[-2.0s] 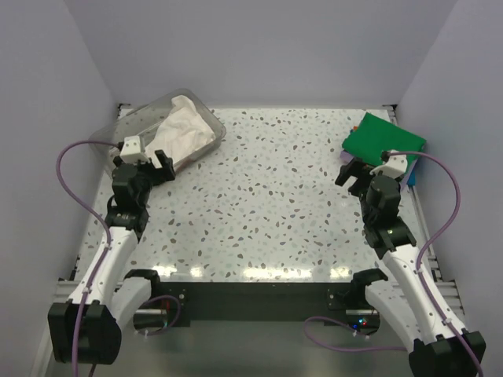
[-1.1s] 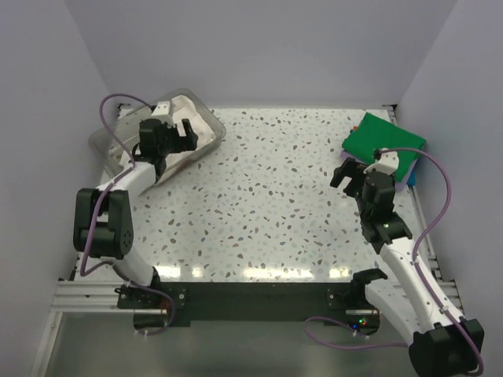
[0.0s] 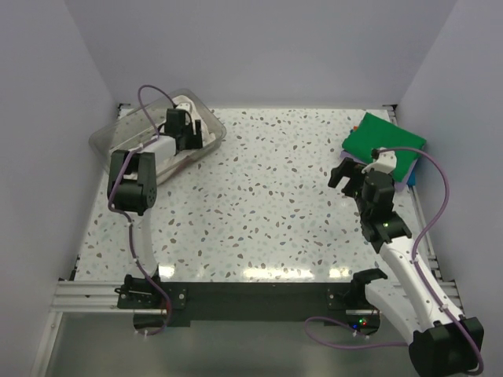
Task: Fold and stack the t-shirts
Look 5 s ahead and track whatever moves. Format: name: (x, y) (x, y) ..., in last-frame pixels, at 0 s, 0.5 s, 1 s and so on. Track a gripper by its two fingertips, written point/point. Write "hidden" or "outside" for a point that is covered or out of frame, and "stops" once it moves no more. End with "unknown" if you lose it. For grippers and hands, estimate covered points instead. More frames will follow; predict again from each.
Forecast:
white t-shirt with red print: (171, 140) (171, 141) (172, 118) (169, 111) (205, 138) (254, 188) (254, 188) (254, 188) (252, 187) (263, 177) (278, 172)
robot's left gripper: (182, 144)/(200, 143) (188, 142)/(189, 142) (165, 105)/(167, 105) (157, 94)/(159, 94) (200, 125)/(202, 127) (231, 182)/(248, 190) (218, 188)/(237, 197) (233, 181)/(251, 189) (257, 179)/(257, 179) (257, 148)/(257, 148) (234, 139)/(234, 139)
robot's right gripper: (333, 169)/(359, 177) (333, 169)/(359, 176) (332, 170)/(358, 177) (329, 170)/(355, 177) (326, 172)/(352, 178) (309, 186)/(332, 188) (287, 205)/(305, 206) (278, 193)/(292, 194) (282, 189)/(282, 189) (293, 140)/(293, 140) (323, 148)/(323, 148)

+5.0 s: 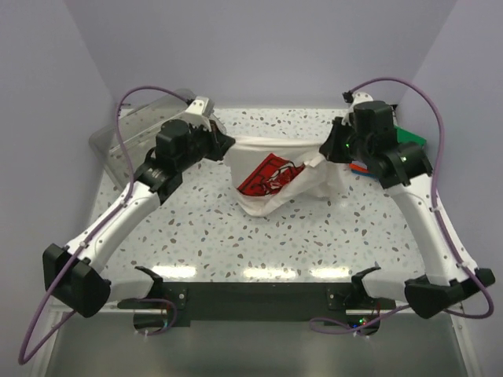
white t-shirt with red print: (280, 172) (266, 193) (250, 204) (250, 204) (250, 204) (251, 204) (257, 201) (265, 197) stops
robot's left gripper: (234, 139)/(234, 139) (222, 142)/(222, 142) (208, 159)/(228, 162) (173, 206)/(192, 203) (161, 219)/(178, 211) (163, 230)/(179, 221) (177, 216)/(191, 210) (191, 204)/(206, 201) (174, 227)/(187, 221) (185, 230)/(185, 230) (177, 218)/(182, 215)
robot's right gripper: (323, 148)/(323, 148) (325, 162)/(326, 162) (307, 172)/(332, 174) (324, 191)/(345, 195) (315, 190)/(336, 195) (319, 202)/(322, 203) (341, 195)/(341, 195) (349, 202)/(349, 202) (347, 203)/(347, 203) stops

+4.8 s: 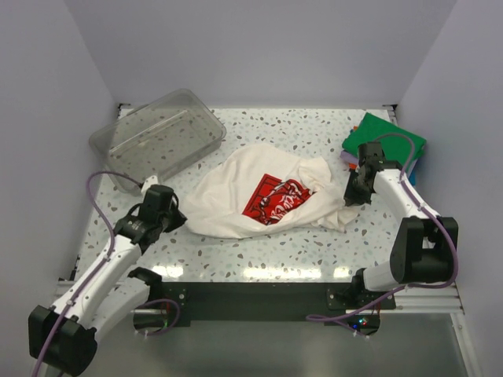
robot's left gripper: (182, 217)/(183, 217) (176, 232)/(182, 228) (178, 241)/(183, 238) (176, 242)/(184, 237) (177, 244)/(184, 239) (183, 240)/(183, 240) (185, 230)/(185, 230) (171, 195)/(171, 195) (165, 196)/(165, 196) (164, 190)/(164, 190) (163, 190)/(163, 190)
robot's right gripper: (347, 204)/(347, 204) (346, 206)/(346, 206) (344, 206)/(344, 206) (344, 206)/(344, 206) (343, 207)/(343, 207) (343, 207)/(343, 207) (343, 208)/(343, 208) (341, 190)/(341, 190) (315, 219)/(315, 219) (299, 256)/(299, 256) (295, 236)/(314, 236)

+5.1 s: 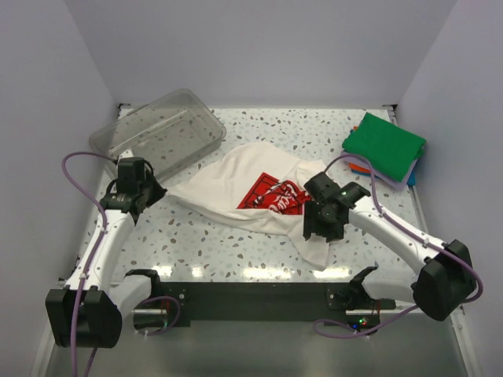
white t-shirt with red print: (263, 195) (263, 195) (259, 191) (259, 194) (257, 194) (257, 194) (257, 194) (258, 192) (281, 163) (255, 146) (253, 171)
robot's left gripper: (163, 190)/(163, 190) (162, 189)/(162, 189) (160, 184)/(160, 184) (153, 183)/(153, 183) (151, 184)/(151, 184) (152, 184)/(152, 184) (154, 185)/(154, 185) (155, 184)/(155, 184) (152, 130)/(152, 130) (112, 86)/(112, 86) (133, 81)/(133, 81)
robot's right gripper: (306, 238)/(325, 240) (312, 255)/(327, 257) (293, 226)/(293, 226) (318, 230)/(333, 233) (324, 249)/(337, 252) (324, 250)/(332, 253) (328, 247)/(328, 247) (324, 198)/(325, 198) (352, 122)/(352, 122) (432, 102)/(432, 102) (393, 68)/(393, 68)

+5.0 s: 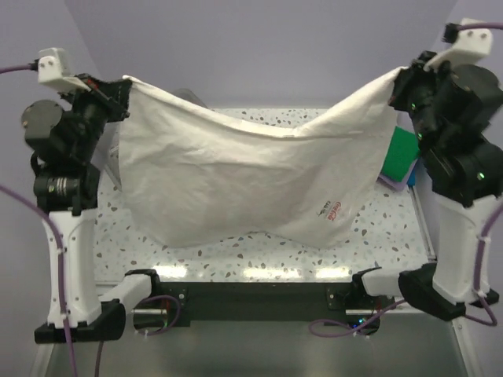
white t-shirt with red print: (252, 173) (264, 138) (283, 135) (262, 188) (259, 216) (256, 218) (256, 215) (256, 211) (257, 205) (259, 197) (259, 196)
robot's left gripper: (128, 79)/(128, 79) (145, 82)/(145, 82) (52, 95)/(52, 95) (120, 104)/(120, 104) (138, 121)/(157, 111) (164, 181)/(183, 173) (178, 201)/(195, 194) (185, 205)/(201, 198) (187, 191)/(203, 184) (183, 187)/(199, 180) (153, 207)/(169, 196)
robot's right gripper: (400, 71)/(400, 71) (384, 58)/(384, 58) outside (416, 43)/(416, 43) (319, 115)/(344, 118) (317, 145)/(343, 152) (308, 194)/(332, 203) (307, 200)/(329, 209) (305, 182)/(328, 191) (303, 171)/(325, 178) (300, 167)/(323, 174)

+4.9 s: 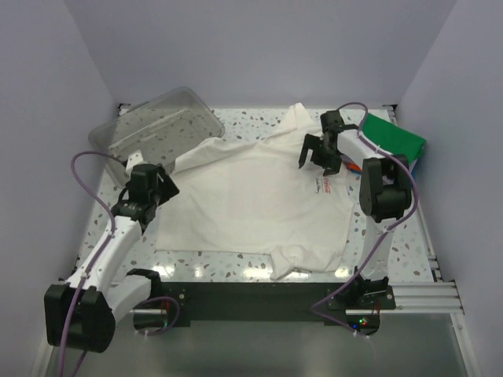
white t-shirt with red print: (259, 196) (259, 196) (259, 196) (260, 196) (260, 196) (263, 193) (264, 190) (262, 185) stops
robot's left gripper: (157, 195)/(174, 185) (151, 239)/(162, 227) (156, 247)/(164, 235) (161, 247)/(163, 242) (167, 236)/(167, 236) (165, 217)/(165, 217) (161, 204)/(161, 204) (162, 196)/(162, 196) (167, 185)/(167, 185) (168, 183)/(168, 183) (169, 180)/(169, 180)
robot's right gripper: (301, 167)/(323, 174) (302, 158)/(325, 166) (303, 165)/(326, 173) (304, 164)/(327, 172) (305, 175)/(328, 183) (295, 202)/(319, 206) (301, 227)/(326, 232) (295, 210)/(319, 213) (296, 192)/(322, 195) (308, 235)/(334, 240) (305, 234)/(328, 239)

